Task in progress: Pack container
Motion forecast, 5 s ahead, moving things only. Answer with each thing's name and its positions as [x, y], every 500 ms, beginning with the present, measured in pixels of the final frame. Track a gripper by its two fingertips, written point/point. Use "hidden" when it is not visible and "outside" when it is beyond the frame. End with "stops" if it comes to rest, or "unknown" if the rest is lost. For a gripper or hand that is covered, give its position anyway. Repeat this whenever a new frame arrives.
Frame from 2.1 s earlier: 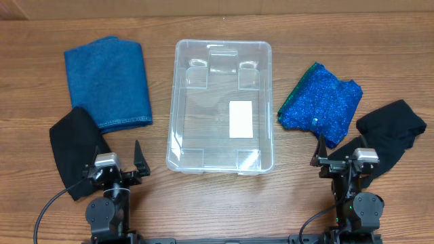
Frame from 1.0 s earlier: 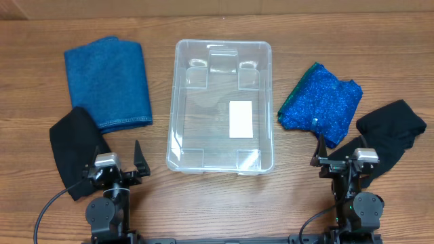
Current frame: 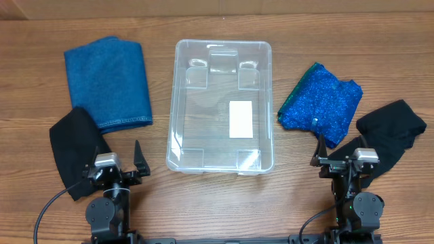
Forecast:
blue sequined cloth: [321, 104] [321, 104] [321, 104] [321, 104] [321, 104] [321, 104] [320, 104] [291, 89] [244, 62] [218, 74] [210, 93]
robot's left gripper: [99, 147]/[136, 142] [99, 147]/[136, 142] [94, 149]/[131, 141] [90, 151]/[125, 139] [90, 126]/[127, 115] [96, 123]/[132, 111] stops
robot's right gripper: [321, 135]/[358, 137] [321, 135]/[358, 137] [322, 134]/[358, 138] [334, 106]/[372, 115] [342, 82]/[375, 97] [338, 104]/[363, 120] [334, 109]/[343, 116] [341, 95]/[342, 95] [265, 44]/[266, 43] [223, 71]/[224, 71] [214, 81]/[216, 81]

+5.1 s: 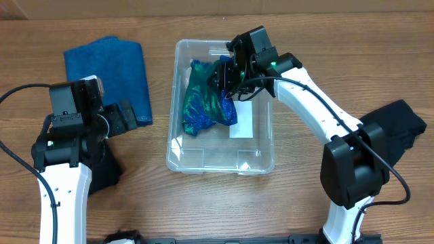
blue sequined cloth: [209, 96] [221, 100] stops
small black folded cloth: [365, 160] [365, 160] [365, 160] [365, 160] [365, 160] [348, 153] [307, 114] [251, 74] [238, 88] [243, 89] [243, 89]
robot's left gripper: [96, 122]/[132, 110] [95, 121]/[131, 109] [94, 117]/[130, 105] [92, 113]/[128, 101] [91, 113]/[127, 101] [91, 113]/[127, 101] [91, 113]/[127, 101] [91, 114]/[127, 101] [91, 116]/[128, 104] [91, 115]/[127, 103] [90, 111]/[126, 99]
robot's right gripper: [207, 82]/[223, 85] [240, 70]/[273, 68] [391, 77]/[421, 106] [400, 135]/[418, 169] [372, 146]/[386, 174] [364, 152]/[364, 153] [346, 81]/[347, 82] [237, 73]/[238, 72] [232, 73]/[262, 73] [338, 29]/[373, 47] [421, 114]/[433, 147]

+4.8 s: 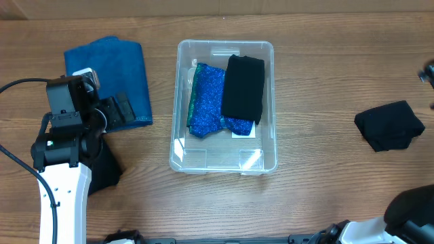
small black folded cloth: [389, 125] [389, 125] [385, 122] [380, 93] [347, 61] [240, 112] [226, 139] [218, 143] stops
robot's left gripper: [91, 112]/[127, 100] [90, 111]/[126, 99] [90, 111]/[126, 99] [90, 111]/[126, 99] [90, 111]/[126, 99] [90, 112]/[127, 100] [91, 114]/[127, 102] [91, 114]/[127, 102] [79, 132]/[114, 114] [42, 181]/[58, 152] [74, 170]/[81, 155]
robot's right gripper: [423, 80]/outside [402, 123]/[415, 152] [390, 123]/[396, 139] [384, 110]/[385, 112] [336, 52]/[338, 52] [244, 126]/[245, 123] [238, 142]/[238, 140] [231, 155]/[227, 123] [299, 56]/[335, 48] [332, 51]/[367, 58] [331, 51]/[366, 58]

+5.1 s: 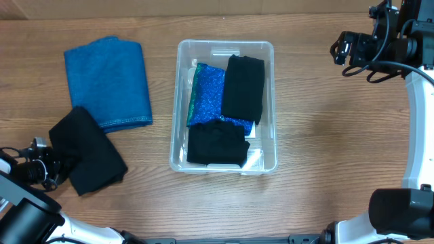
clear plastic bin: [224, 107] [224, 107] [224, 107] [224, 107] [224, 107] [224, 107] [224, 107] [224, 107] [224, 107] [223, 110] [221, 119]
blue sequined cloth: [221, 100] [221, 100] [221, 100] [221, 100] [221, 100] [221, 100] [221, 100] [221, 100] [221, 100] [220, 103] [218, 109]
small black folded cloth: [243, 89] [243, 89] [243, 89] [243, 89] [243, 89] [243, 89] [243, 89] [243, 89] [243, 89] [243, 92] [242, 100]
small black folded cloth: [217, 143] [217, 143] [217, 143] [217, 143] [217, 143] [217, 143] [217, 143] [217, 143] [217, 143] [216, 147] [212, 157]
large black folded cloth: [87, 151] [129, 114] [201, 97] [220, 132] [221, 133] [221, 134] [221, 134] [221, 134] [221, 134] [220, 137] [218, 147]
robot's left gripper: [79, 164]/[82, 158] [83, 100]/[84, 99] [216, 106]/[217, 108] [210, 132]/[211, 134] [208, 71]/[225, 93] [209, 120]/[209, 120] [204, 128]/[204, 128] [195, 120]/[210, 125] [199, 124]/[206, 127] [214, 81]/[223, 85] [225, 128]/[228, 129]

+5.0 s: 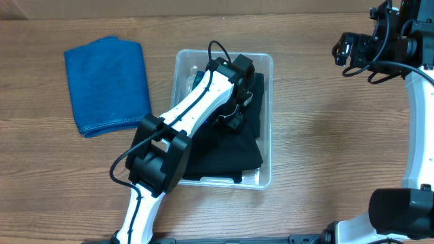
small black folded cloth: [242, 100] [242, 100] [242, 100] [239, 100] [234, 99] stops
folded blue jeans: [108, 86] [108, 86] [108, 86] [108, 86] [108, 86] [108, 86] [108, 86] [110, 86] [117, 78] [128, 63] [204, 67]
robot's left gripper: [225, 128]/[228, 130] [219, 97]/[224, 99] [144, 54]/[156, 52] [122, 62]/[134, 58] [118, 66]/[131, 62] [36, 100]/[61, 81] [64, 109]/[82, 92] [71, 100]/[88, 83] [107, 90]/[108, 89] [94, 39]/[96, 39] [196, 63]/[198, 62]
robot's right gripper: [333, 53]/[369, 59] [334, 54]/[368, 60] [290, 91]/[299, 92] [271, 87]/[280, 86] [274, 82]/[297, 82] [330, 82]/[361, 93] [339, 90]/[369, 104] [338, 96]/[369, 110] stops

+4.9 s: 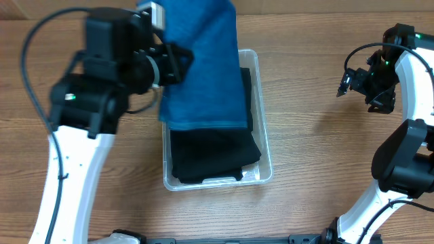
folded blue jeans: [199, 61] [219, 85] [226, 94] [226, 105] [214, 117] stops
robot's left gripper: [186, 55]/[188, 54] [217, 85]/[219, 84] [224, 84]/[226, 83] [218, 97]/[222, 96] [156, 92]/[173, 85] [98, 95]/[131, 76] [65, 101]/[97, 77] [71, 151]/[108, 128] [78, 179]/[115, 156] stops
robot's right gripper: [338, 96]/[369, 111] [338, 96]/[369, 111] [338, 96]/[369, 111] [338, 96]/[369, 111] [338, 96]/[369, 110] [333, 70]/[364, 81] [317, 46]/[351, 53] [337, 104]/[380, 109] [330, 166]/[372, 169] [329, 157]/[370, 159] [316, 135]/[355, 131]

